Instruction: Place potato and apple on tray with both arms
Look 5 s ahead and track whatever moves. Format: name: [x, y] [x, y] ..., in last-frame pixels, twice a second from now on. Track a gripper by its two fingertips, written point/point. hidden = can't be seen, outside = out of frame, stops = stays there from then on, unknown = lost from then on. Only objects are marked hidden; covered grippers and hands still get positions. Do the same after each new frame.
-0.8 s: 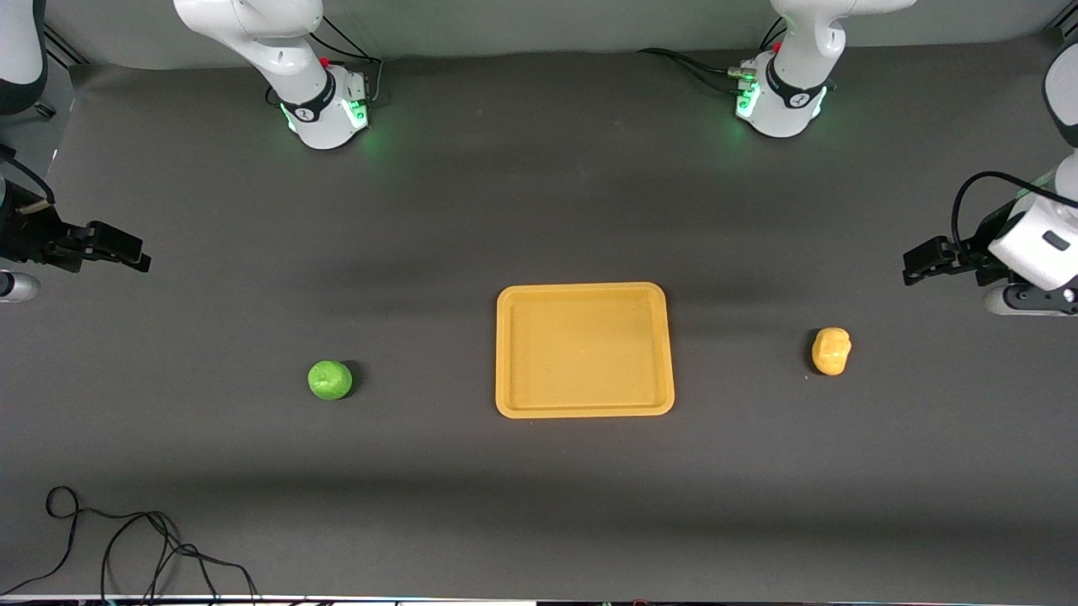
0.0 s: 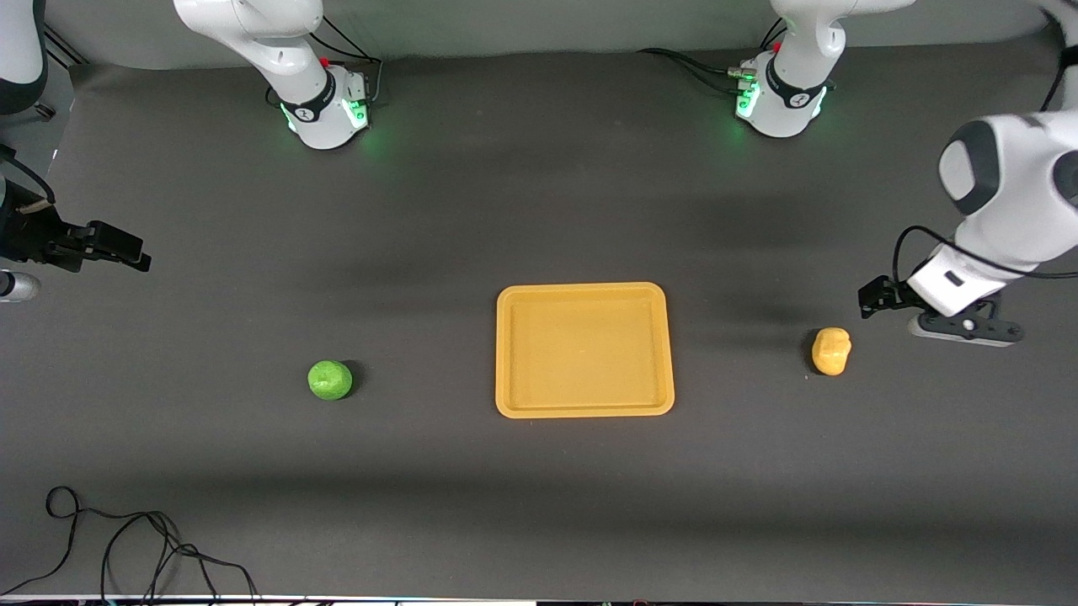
yellow potato: [830, 350] [830, 350] [829, 354] [811, 356] [712, 347] [627, 326] [630, 333] stops
robot's left gripper: [865, 313]/[921, 320] [820, 329]/[866, 339] [818, 347]/[851, 355] [809, 352]/[837, 356] [695, 339]/[723, 340] [610, 323]/[637, 323] [618, 339]/[647, 339] [623, 351]/[671, 349] [761, 352]/[818, 347] [862, 302]/[925, 299] [891, 296]/[957, 290]
robot's right gripper: [83, 265]/[146, 265] [82, 266]/[145, 265] [83, 266]/[146, 266] [86, 268]/[148, 268] [87, 269]/[149, 268] [89, 270]/[151, 269] [169, 283]/[234, 277] [223, 348]/[281, 344] [286, 390]/[334, 387] [307, 382]/[350, 380] [311, 390]/[346, 388]

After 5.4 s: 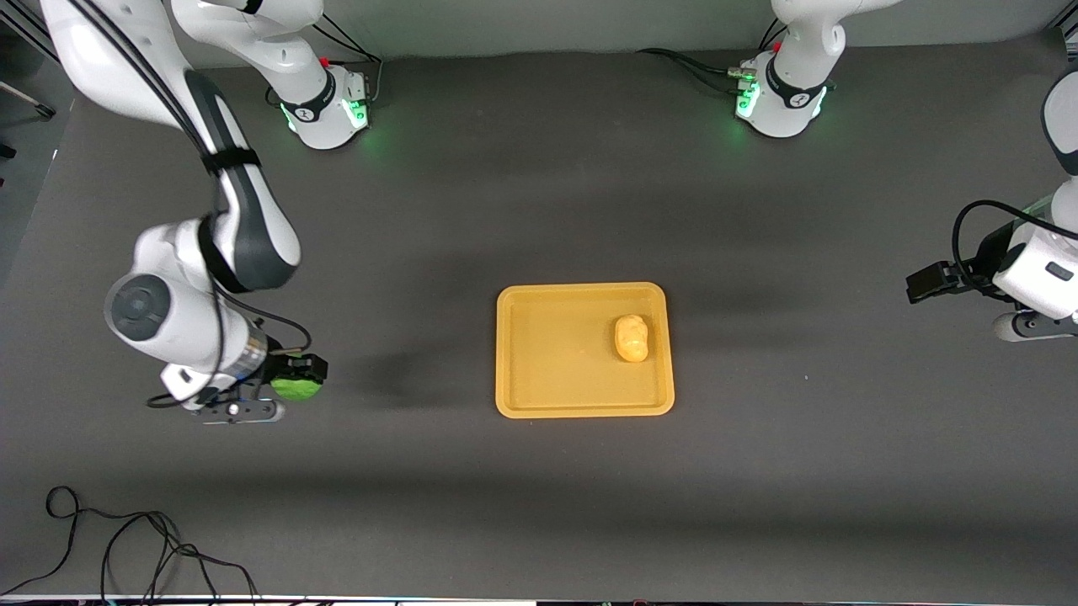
green apple: [296, 379] [373, 352] [563, 298] [571, 325] [576, 347] [568, 351] stops
robot's left gripper: [913, 296]/[979, 289] [929, 288]/[993, 285] [911, 286]/[976, 286] [927, 280]/[996, 279] [916, 275]/[987, 276] stops
robot's right gripper: [279, 380]/[319, 379] [355, 349]/[399, 352] [528, 297]/[569, 302] [552, 332]/[589, 337] [552, 346]/[588, 352] [548, 350]/[585, 356] [538, 341]/[585, 349] [449, 297]/[509, 307] [254, 292]/[320, 295] [141, 274]/[205, 273] [87, 278]/[151, 276]

